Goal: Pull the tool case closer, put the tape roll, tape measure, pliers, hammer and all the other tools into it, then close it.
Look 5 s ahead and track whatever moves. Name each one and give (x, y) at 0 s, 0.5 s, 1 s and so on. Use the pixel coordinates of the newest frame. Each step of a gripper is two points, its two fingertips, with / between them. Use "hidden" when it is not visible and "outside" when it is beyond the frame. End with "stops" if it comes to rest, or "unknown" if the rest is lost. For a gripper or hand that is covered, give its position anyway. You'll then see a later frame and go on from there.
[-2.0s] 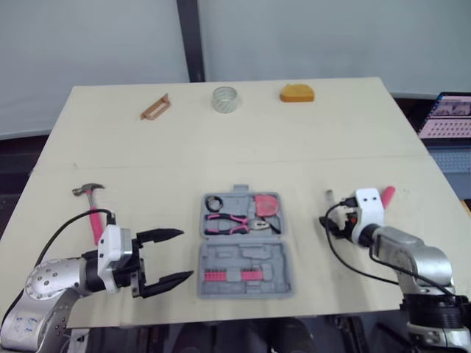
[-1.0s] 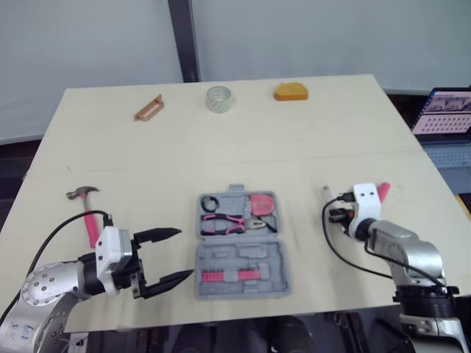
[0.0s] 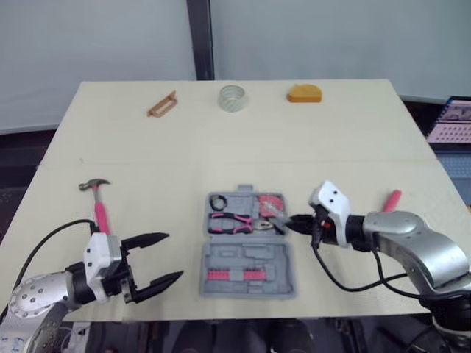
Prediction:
clear voltage tester pen: (285, 218) (260, 233) (246, 239) (238, 247) (230, 247) stops
pink-handled hammer: (98, 207) (95, 208) (90, 210) (87, 212) (82, 215) stops
pink-handled screwdriver: (386, 213) (383, 210) (380, 208) (377, 206) (372, 204) stops
left gripper: (169, 235)/(184, 271) (150, 245)/(166, 280) (141, 253)/(156, 288) (136, 256)/(152, 291) (135, 259)/(150, 293) (134, 260)/(150, 295) (135, 259)/(151, 294) (136, 258)/(153, 292) (140, 252)/(158, 285) (145, 246)/(162, 280) (145, 246)/(162, 280)
right gripper: (285, 224)/(288, 218) (262, 237)/(263, 230) (249, 243)/(250, 236) (242, 249)/(242, 243) (234, 250)/(234, 244) (229, 251)/(229, 245) (228, 253)/(228, 244) (231, 248)/(230, 242) (225, 243)/(225, 239) stops

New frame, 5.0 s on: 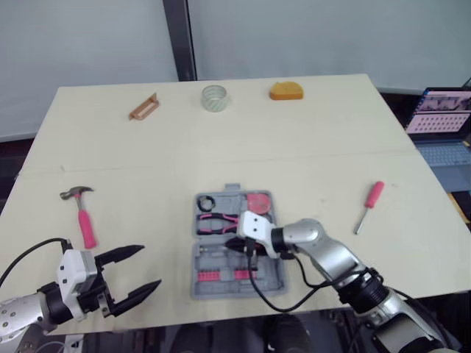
pink-handled screwdriver: (371, 205) (371, 205) (371, 207) (370, 208) (369, 210) (368, 213) (367, 215) (367, 215) (368, 214) (370, 208) (373, 208)
left gripper: (145, 246)/(162, 280) (146, 247)/(163, 281) (140, 248)/(158, 282) (140, 249)/(157, 284) (138, 250)/(155, 284) (136, 250)/(154, 283) (137, 248)/(154, 281) (139, 245)/(156, 279) (140, 245)/(157, 279) (146, 238)/(164, 273) (135, 250)/(152, 283)
right gripper: (224, 246)/(224, 242) (224, 246)/(224, 243) (224, 246)/(225, 243) (224, 247)/(225, 244) (225, 249)/(225, 246) (226, 251)/(226, 248) (226, 252)/(226, 249) (226, 253)/(226, 250) (227, 254)/(228, 251) (238, 237)/(239, 234) (294, 258)/(297, 243)

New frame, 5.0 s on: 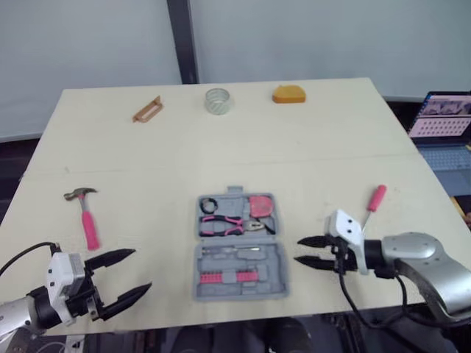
pink-handled hammer: (85, 216) (88, 214) (88, 214) (90, 213) (89, 213) (88, 213) (88, 213) (87, 214) (87, 213) (88, 215) (105, 228)
left gripper: (135, 250)/(152, 283) (130, 267)/(147, 301) (115, 242)/(142, 259) (86, 220)/(121, 221) (55, 205)/(95, 203) (51, 205)/(93, 204) (57, 201)/(98, 199) (64, 197)/(104, 193) (71, 197)/(99, 194) (84, 199)/(92, 198) (113, 209)/(119, 211)
right gripper: (294, 258)/(297, 243) (310, 286)/(316, 253) (300, 268)/(308, 231) (293, 257)/(301, 219) (291, 250)/(299, 214) (290, 246)/(300, 211) (293, 246)/(304, 212) (296, 246)/(307, 212) (296, 244)/(308, 211) (297, 244)/(309, 212) (301, 249)/(311, 216)

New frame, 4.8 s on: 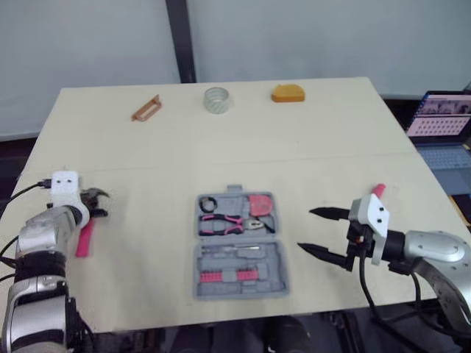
clear voltage tester pen: (230, 249) (230, 249) (231, 249) (234, 249) (236, 248) stops
pink-handled hammer: (88, 219) (129, 241) (160, 256) (190, 257) (213, 255) (230, 256) (246, 257) (250, 257) stops
pink-handled screwdriver: (372, 207) (373, 207) (374, 208) (378, 211) (380, 213) (382, 214) stops
left gripper: (88, 200)/(96, 201) (149, 224)/(153, 228) (189, 242)/(191, 248) (218, 248)/(219, 254) (239, 249)/(239, 255) (253, 252)/(253, 258) (267, 255)/(266, 261) (271, 256)/(270, 262) (272, 257)/(271, 263) (270, 257)/(269, 264) (260, 252)/(259, 258)
right gripper: (297, 243)/(309, 211) (306, 258)/(313, 223) (315, 264)/(320, 229) (318, 267)/(323, 233) (319, 271)/(324, 237) (321, 274)/(326, 240) (323, 277)/(328, 243) (331, 282)/(336, 246) (333, 284)/(338, 247) (333, 283)/(339, 247) (330, 281)/(336, 244)

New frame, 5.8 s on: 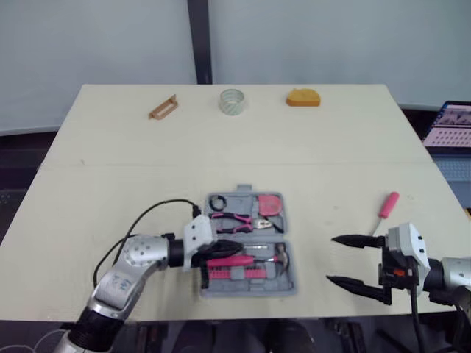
left gripper: (244, 244)/(244, 248) (245, 248)/(245, 252) (247, 253)/(247, 256) (249, 257)/(249, 260) (250, 257)/(250, 261) (252, 259)/(252, 263) (251, 262)/(251, 266) (232, 258)/(232, 262) (171, 243)/(173, 246) (147, 254)/(154, 259) (136, 258)/(162, 278)
right gripper: (326, 277)/(331, 239) (327, 276)/(332, 239) (328, 276)/(332, 239) (328, 276)/(333, 239) (329, 276)/(334, 240) (330, 277)/(334, 240) (330, 277)/(335, 240) (326, 274)/(331, 237) (313, 276)/(322, 242) (311, 281)/(323, 250) (311, 280)/(324, 249)

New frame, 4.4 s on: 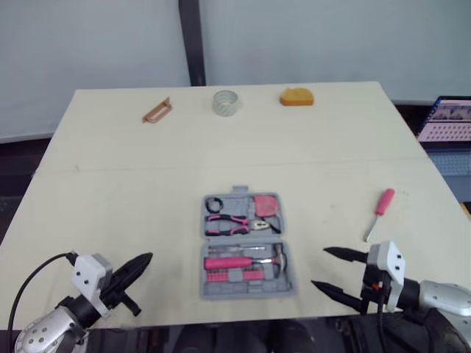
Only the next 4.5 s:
pink-handled screwdriver: (380, 212) (379, 211) (379, 211) (375, 208) (375, 207) (373, 205) (371, 204) (373, 202) (339, 209) (322, 225)
left gripper: (151, 253)/(153, 255) (134, 257)/(160, 276) (146, 263)/(169, 289) (179, 241)/(188, 282) (191, 238)/(200, 278) (192, 246)/(204, 287) (188, 249)/(201, 290) (188, 249)/(201, 290) (178, 244)/(191, 281) (171, 242)/(185, 277)
right gripper: (311, 281)/(323, 249) (311, 282)/(324, 251) (312, 273)/(325, 242) (331, 243)/(358, 227) (361, 211)/(397, 210) (361, 199)/(394, 200) (364, 198)/(383, 199) (369, 197)/(378, 197) (328, 205)/(334, 201) (294, 225)/(298, 219)

